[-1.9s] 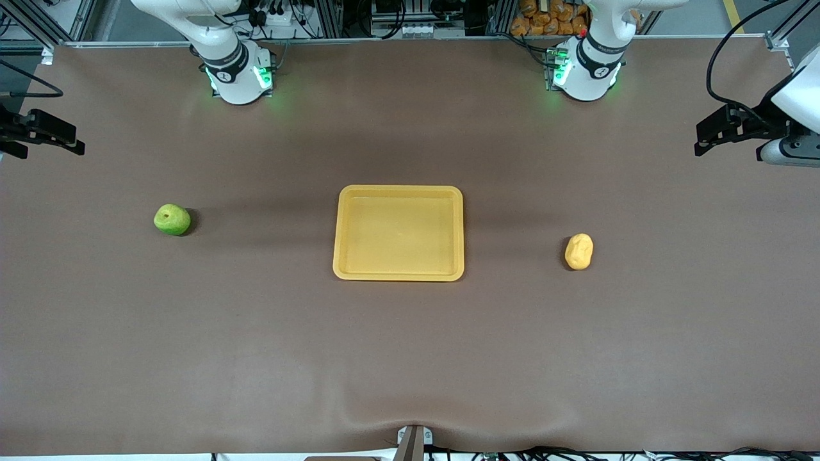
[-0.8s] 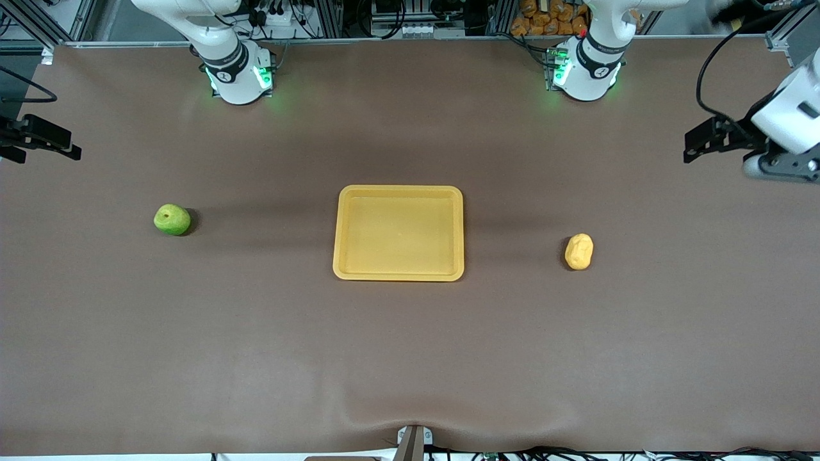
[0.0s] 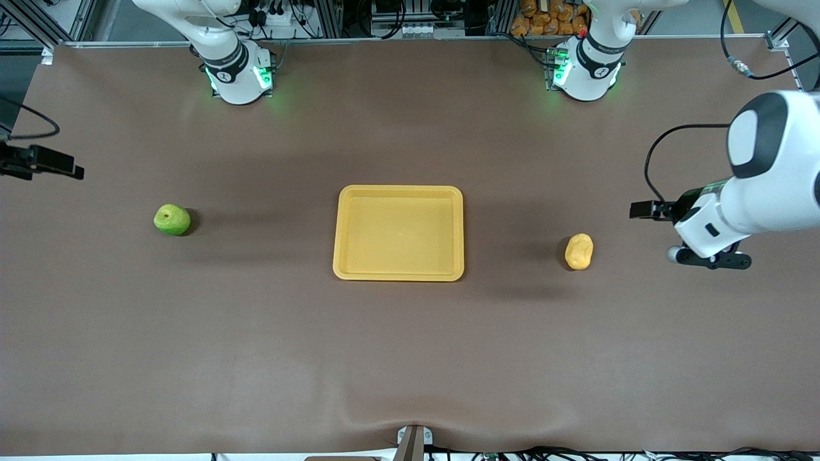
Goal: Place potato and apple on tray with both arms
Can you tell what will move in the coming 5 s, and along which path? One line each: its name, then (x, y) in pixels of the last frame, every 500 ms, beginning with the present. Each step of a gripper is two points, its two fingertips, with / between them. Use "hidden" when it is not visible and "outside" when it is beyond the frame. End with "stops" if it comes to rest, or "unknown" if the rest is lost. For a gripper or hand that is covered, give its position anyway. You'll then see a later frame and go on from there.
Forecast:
yellow potato: (579, 251) (579, 251) (579, 251) (579, 251) (578, 253) (578, 254) (576, 260) (566, 260) (534, 246) (478, 228) hidden
robot's left gripper: (635, 217)/(677, 221) (615, 229)/(653, 230) (597, 246)/(634, 244) (572, 250)/(607, 250) (567, 250)/(601, 252) (567, 254)/(591, 255) (563, 261)/(584, 261) (559, 265)/(580, 262) (526, 248)/(548, 243) (469, 231)/(490, 225) (438, 229)/(457, 223)
robot's right gripper: (34, 175)/(82, 174) (42, 190)/(87, 191) (67, 211)/(106, 214) (89, 220)/(124, 224) (113, 225)/(146, 230) (131, 227)/(162, 232) (145, 223)/(175, 228) (158, 221)/(186, 227) (164, 220)/(190, 225) (157, 217)/(184, 224) (168, 218)/(196, 226)

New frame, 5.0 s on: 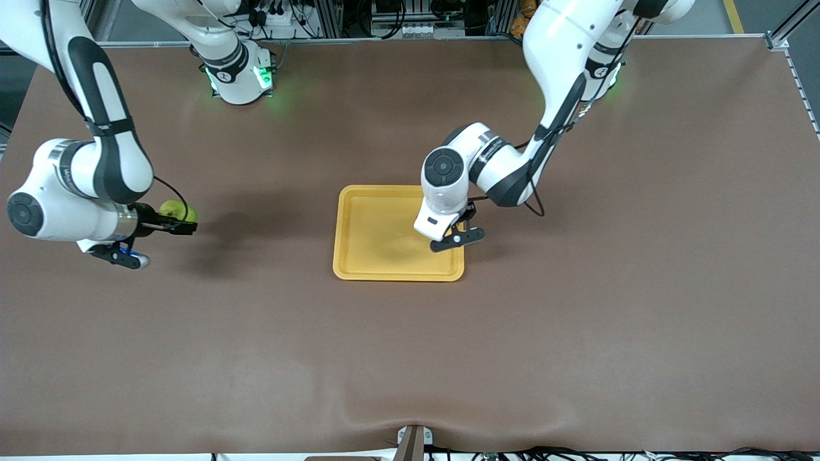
green apple: (177, 215) (205, 216) (233, 216) (264, 218) (313, 227) (345, 232) (358, 233) stops
robot's left gripper: (438, 229)/(458, 223) (437, 233)/(460, 226) (432, 234)/(464, 224) (460, 239)/(495, 227) (536, 253)/(576, 243) (597, 244)/(640, 239) (637, 216)/(684, 218) (650, 189)/(704, 191) (669, 172)/(724, 175) (673, 167)/(728, 171) (679, 162)/(735, 165)
robot's right gripper: (166, 218)/(193, 226) (188, 220)/(216, 231) (213, 220)/(240, 232) (251, 219)/(278, 232) (299, 224)/(324, 242) (341, 232)/(364, 251) (346, 229)/(368, 247) (346, 226)/(368, 245) (344, 226)/(367, 248) (333, 227)/(358, 251) (286, 236)/(310, 266)

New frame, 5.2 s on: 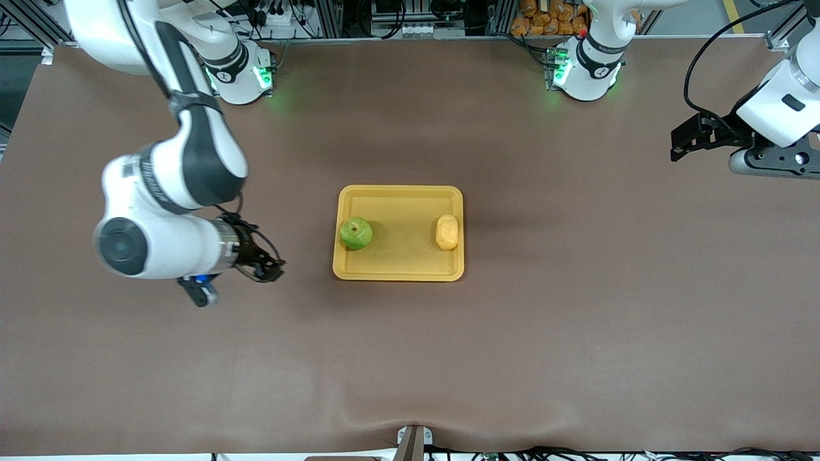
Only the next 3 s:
robot's right gripper: (257, 230)/(282, 262) (175, 212)/(207, 244) (86, 180)/(127, 205) (7, 151)/(56, 166) (23, 137)/(72, 147) outside/(54, 142) (3, 141)/(59, 142)

